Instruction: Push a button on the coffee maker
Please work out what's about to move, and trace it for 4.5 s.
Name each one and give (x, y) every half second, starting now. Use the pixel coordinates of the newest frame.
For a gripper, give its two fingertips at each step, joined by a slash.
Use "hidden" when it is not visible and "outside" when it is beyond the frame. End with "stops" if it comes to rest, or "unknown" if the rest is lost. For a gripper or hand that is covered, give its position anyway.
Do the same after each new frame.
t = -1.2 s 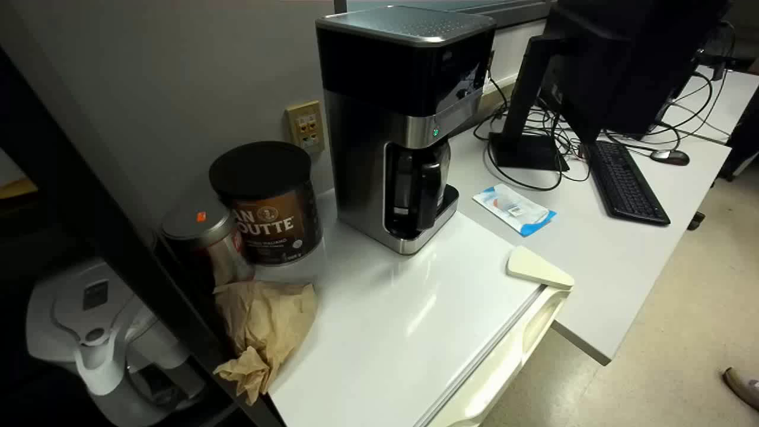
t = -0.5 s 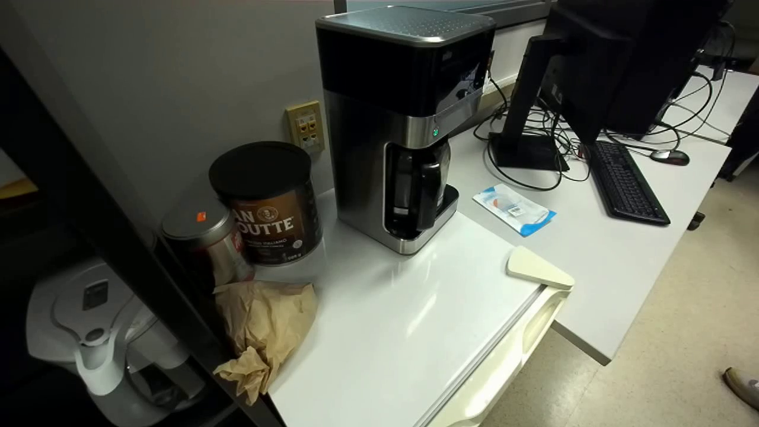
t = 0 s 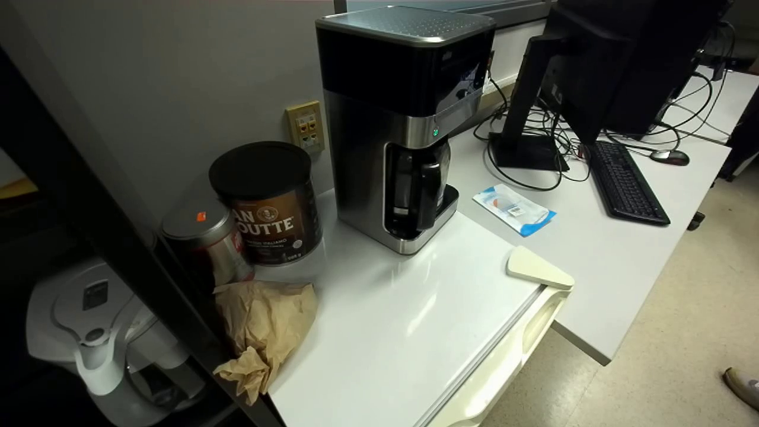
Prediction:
black robot gripper: outside outside (712, 90)/(714, 66) (624, 81)/(622, 75) (560, 87)/(557, 81) (533, 91)/(531, 86) (506, 96)/(505, 92) (482, 101)/(480, 98) (482, 108)/(479, 104) (482, 111)/(479, 107)

